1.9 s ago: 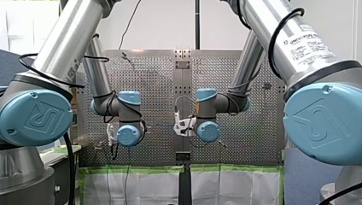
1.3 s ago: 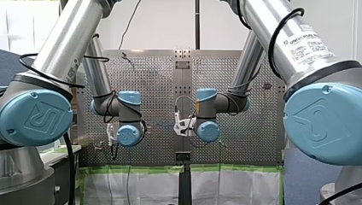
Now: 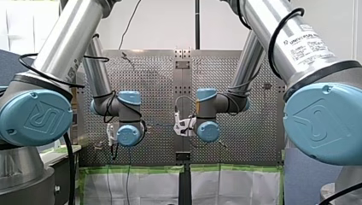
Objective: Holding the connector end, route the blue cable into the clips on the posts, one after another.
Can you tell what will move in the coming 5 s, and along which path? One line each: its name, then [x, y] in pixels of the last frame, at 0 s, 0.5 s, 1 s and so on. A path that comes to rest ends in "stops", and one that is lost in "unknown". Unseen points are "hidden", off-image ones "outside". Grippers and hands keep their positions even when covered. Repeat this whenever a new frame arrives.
blue cable: [131, 147] [131, 147] [131, 147] [131, 147] [131, 147] [131, 147] [131, 147] [130, 146] [126, 145] [128, 144] [130, 138]
robot's left gripper: [142, 125] [142, 125] [142, 125] [142, 125] [142, 125] [142, 125] [143, 125] [144, 124] [143, 119] [143, 120] [145, 111]
robot's right gripper: [193, 122] [193, 122] [193, 122] [193, 122] [193, 122] [193, 122] [193, 122] [191, 123] [186, 129] [194, 130] [188, 111]

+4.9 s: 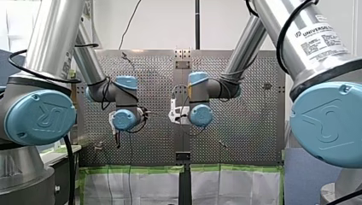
blue cable: [130, 139] [127, 132] [124, 126] [122, 119] [119, 116] [115, 112] [111, 107] [108, 103] [106, 101] stops
robot's left gripper: [145, 113] [142, 105] [136, 98] [134, 84] [127, 80] [122, 75] [120, 64] [118, 56] [117, 57] [115, 53] [115, 54]
robot's right gripper: [190, 116] [181, 94] [176, 88] [172, 79] [171, 72] [167, 74] [164, 63] [161, 57] [160, 53] stops

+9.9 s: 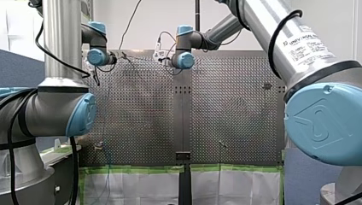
robot's left gripper: [115, 57] [114, 60] [118, 59] [121, 56] [122, 51] [123, 51] [126, 52] [128, 56] [131, 49] [134, 53] [135, 56]

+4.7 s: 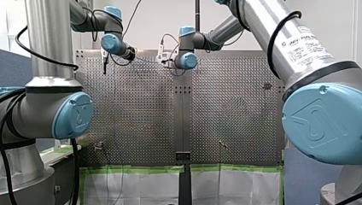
blue cable: [115, 102] [115, 103] [115, 103] [114, 103] [114, 103] [111, 101] [110, 98] [108, 94] [107, 91] [110, 88] [118, 87]
robot's left gripper: [134, 54] [136, 52] [137, 56] [137, 56] [135, 55] [139, 63] [147, 73] [156, 82] [161, 100] [168, 112] [171, 124]
robot's right gripper: [167, 62] [167, 63] [167, 63] [166, 63] [167, 63] [167, 67] [173, 85] [180, 104] [187, 112] [191, 117] [198, 135]

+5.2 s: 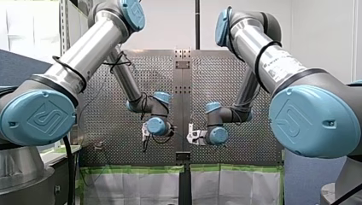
blue cable: [122, 88] [130, 91] [137, 93] [141, 95] [145, 96] [148, 97] [150, 98] [154, 98] [157, 99] [158, 99] [160, 100]
robot's left gripper: [172, 131] [174, 145] [179, 148] [183, 151] [193, 157] [201, 155] [204, 154] [210, 155] [214, 149] [217, 156] [221, 147]
robot's right gripper: [200, 140] [206, 154] [211, 156] [217, 163] [226, 161] [240, 155] [244, 154] [253, 152] stops

